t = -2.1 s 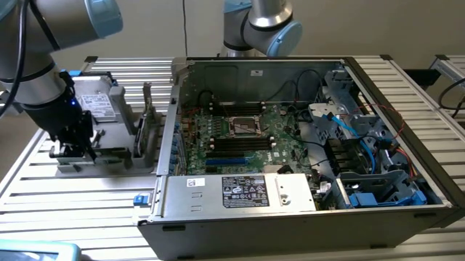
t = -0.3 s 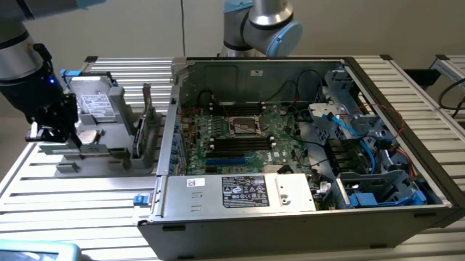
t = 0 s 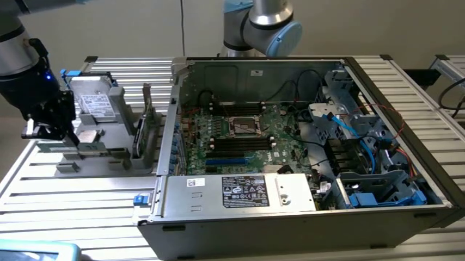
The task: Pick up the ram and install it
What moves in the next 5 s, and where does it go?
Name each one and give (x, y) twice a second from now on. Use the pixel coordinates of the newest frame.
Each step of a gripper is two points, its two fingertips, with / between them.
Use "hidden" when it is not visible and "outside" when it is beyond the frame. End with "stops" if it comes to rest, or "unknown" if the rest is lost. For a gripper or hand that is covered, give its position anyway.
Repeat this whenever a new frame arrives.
green RAM stick: (72, 147) (68, 143) (64, 139) (60, 134) (55, 128) (50, 122) (44, 115) (41, 107) (41, 97) (45, 86) (50, 75)
gripper: (73, 144)/(73, 145) (69, 140)/(68, 140) (65, 136)/(65, 137) (61, 130)/(60, 131) (56, 124)/(55, 125) (51, 118)/(51, 119) (45, 111)/(45, 112) (41, 103)/(41, 103) (42, 92)/(41, 93) (47, 80)/(46, 81) (53, 68)/(52, 69)

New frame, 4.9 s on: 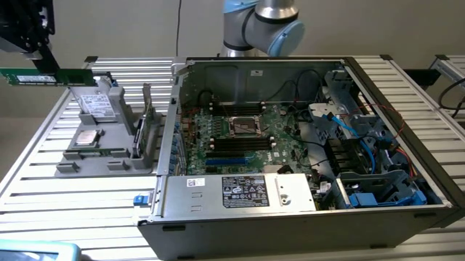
green RAM stick: (49, 78) (57, 65) (68, 55) (84, 52) (102, 51) (119, 51) (135, 54) (151, 57) (167, 61) (186, 64) (207, 67)
gripper: (52, 71)/(51, 71) (60, 58)/(59, 58) (71, 47)/(70, 48) (88, 46)/(88, 47) (106, 45)/(105, 46) (123, 45)/(123, 45) (140, 46)/(139, 47) (155, 51)/(155, 52) (172, 55)/(172, 56) (189, 58)/(189, 58) (205, 59)/(205, 60)

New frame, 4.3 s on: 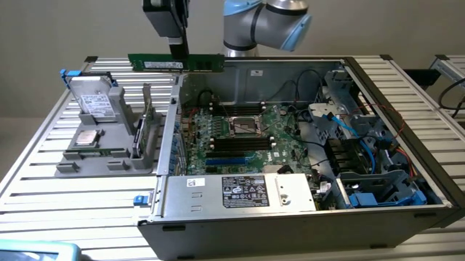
green RAM stick: (177, 63) (198, 66) (219, 69) (240, 72) (262, 75) (262, 75) (261, 78) (259, 81) (252, 84) (246, 86) (247, 85)
gripper: (182, 57)/(182, 58) (199, 58)/(199, 59) (215, 61)/(215, 62) (252, 67)/(253, 67) (267, 69)/(267, 69) (267, 70)/(267, 71) (265, 72)/(265, 73) (263, 76)/(263, 77) (256, 80)/(256, 81) (250, 81)/(250, 82) (249, 79)/(249, 80)

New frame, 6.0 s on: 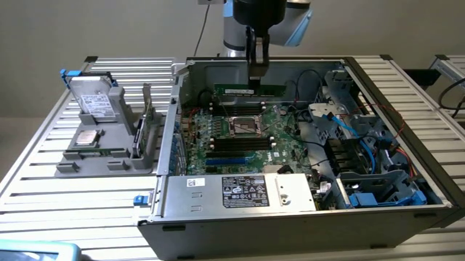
green RAM stick: (250, 91) (249, 94) (249, 98) (248, 102) (248, 105) (248, 109) (247, 112) (247, 114) stops
gripper: (253, 86)/(253, 87) (253, 91)/(253, 91) (253, 95)/(253, 95) (252, 99)/(252, 99) (252, 102)/(252, 103) (251, 106)/(251, 107) (251, 109)/(251, 110) (251, 112)/(251, 113) stops

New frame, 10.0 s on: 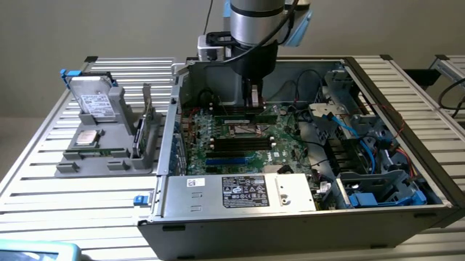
green RAM stick: (246, 120) (246, 122) (246, 124) (246, 126) (245, 128) (245, 130) (244, 133) (244, 135) stops
gripper: (249, 117)/(249, 118) (250, 119)/(250, 119) (249, 121)/(250, 122) (248, 124)/(248, 124) (248, 125)/(248, 126) (248, 127)/(248, 128) (247, 130)/(247, 131) (247, 132)/(247, 133) stops

